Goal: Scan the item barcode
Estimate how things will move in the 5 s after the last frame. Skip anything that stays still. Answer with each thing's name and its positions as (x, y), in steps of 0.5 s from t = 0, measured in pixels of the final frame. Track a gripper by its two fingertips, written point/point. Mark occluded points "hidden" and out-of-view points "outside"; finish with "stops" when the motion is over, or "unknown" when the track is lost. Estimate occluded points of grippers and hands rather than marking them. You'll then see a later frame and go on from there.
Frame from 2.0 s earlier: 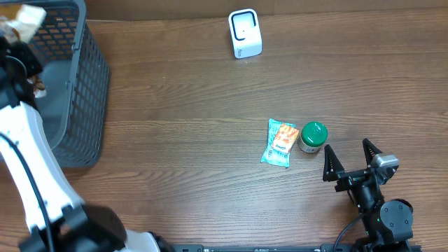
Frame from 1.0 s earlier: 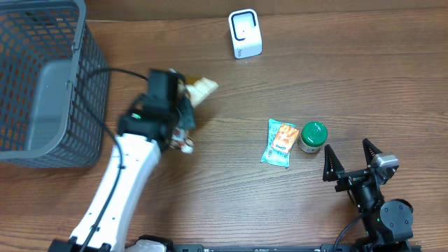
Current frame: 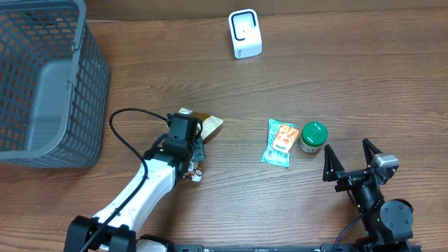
beige and brown snack pouch: (193, 143) (189, 143) (189, 143) (189, 143) (189, 143) (196, 143) (202, 142) stops
red stick packet: hidden (179, 143) (179, 143) (179, 143) (179, 143) (187, 142) (195, 140) stops
robot's left gripper: (189, 146)/(191, 146) (181, 148)/(212, 144) (173, 124)/(206, 120) (135, 139)/(153, 131) (152, 159)/(170, 150) (172, 157)/(191, 150) (182, 159)/(201, 155) (152, 125)/(184, 116) (129, 128)/(161, 115) stops
robot's right gripper: (328, 147)/(363, 140) (328, 147)/(363, 140) (328, 147)/(363, 140) (328, 147)/(363, 140) (328, 147)/(363, 140) (328, 147)/(363, 140) (328, 147)/(363, 140) (328, 147)/(363, 140) (327, 147)/(363, 140) (324, 150)/(356, 145) (353, 132)/(394, 131)

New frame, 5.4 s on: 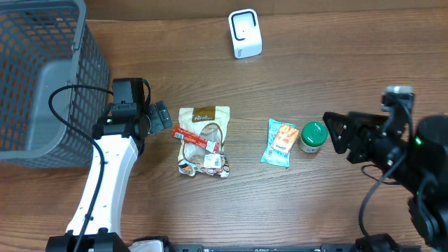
small orange packet: (284, 138) (284, 138) (284, 138) (284, 138) (284, 138) (284, 138) (284, 139) (283, 139) (278, 132) (259, 123) (248, 118)
robot's right gripper: (326, 116)/(346, 113) (297, 135)/(312, 140) (283, 140)/(299, 146) (284, 141)/(299, 146) (288, 140)/(301, 145) (288, 142)/(297, 145) (288, 143)/(296, 145) (292, 144)/(292, 144) (283, 127)/(283, 127) (261, 111)/(261, 111) (258, 117)/(258, 117)

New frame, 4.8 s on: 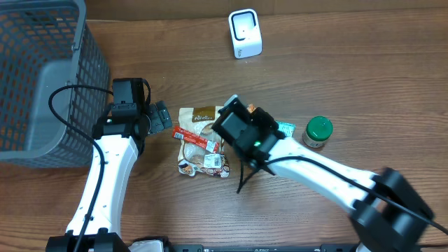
small orange packet: (249, 117) (247, 119) (247, 122) (245, 126) (242, 131) hidden hidden (243, 132) stops
robot's right gripper: (258, 119)/(258, 119) (252, 117)/(252, 117) (253, 122)/(253, 122) (249, 127)/(249, 126) (245, 134)/(247, 129) (243, 137)/(248, 124) (239, 131)/(263, 112) (271, 128)/(296, 127) (278, 123)/(306, 124) (303, 112)/(338, 122) (303, 126)/(336, 136)

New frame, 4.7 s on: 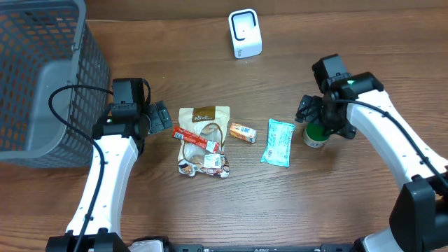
green-lidded jar: (317, 132) (317, 132) (318, 132) (318, 132) (318, 132) (319, 133) hidden hidden hidden (246, 14) (242, 13)
robot's right gripper: (303, 120)/(338, 130) (307, 131)/(334, 139) (309, 131)/(332, 137) (305, 132)/(332, 138) (305, 133)/(331, 138) (309, 135)/(329, 139) (299, 106)/(320, 107) (294, 66)/(317, 66) (253, 42)/(273, 36) (241, 22)/(261, 17) (235, 16)/(253, 10)

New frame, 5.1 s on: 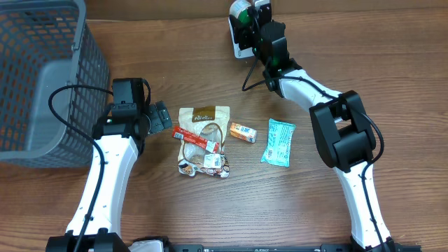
green-lidded jar: (242, 13) (246, 17) (250, 10) (270, 5) (347, 11) (378, 89) (380, 114) (376, 121) (374, 125) stops
robot's right gripper: (234, 15)/(252, 9) (239, 19)/(257, 16) (241, 5)/(259, 2) outside outside/(346, 1) (373, 92)/(393, 103) (365, 116)/(391, 132) (365, 96)/(395, 112) (288, 94)/(316, 97) (280, 125)/(301, 123) (277, 138)/(296, 137)

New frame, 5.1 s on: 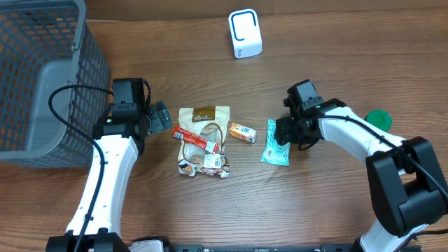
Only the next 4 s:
teal packet: (277, 143) (279, 139) (286, 127) (290, 127) (290, 138) (290, 148) stops
robot's right gripper: (277, 138)/(294, 137) (284, 136)/(286, 136) (291, 117)/(292, 117) (298, 120)/(299, 119) (301, 139)/(302, 139) (295, 146)/(302, 146) (293, 150)/(306, 151) (293, 150)/(305, 151) (294, 150)/(300, 151)

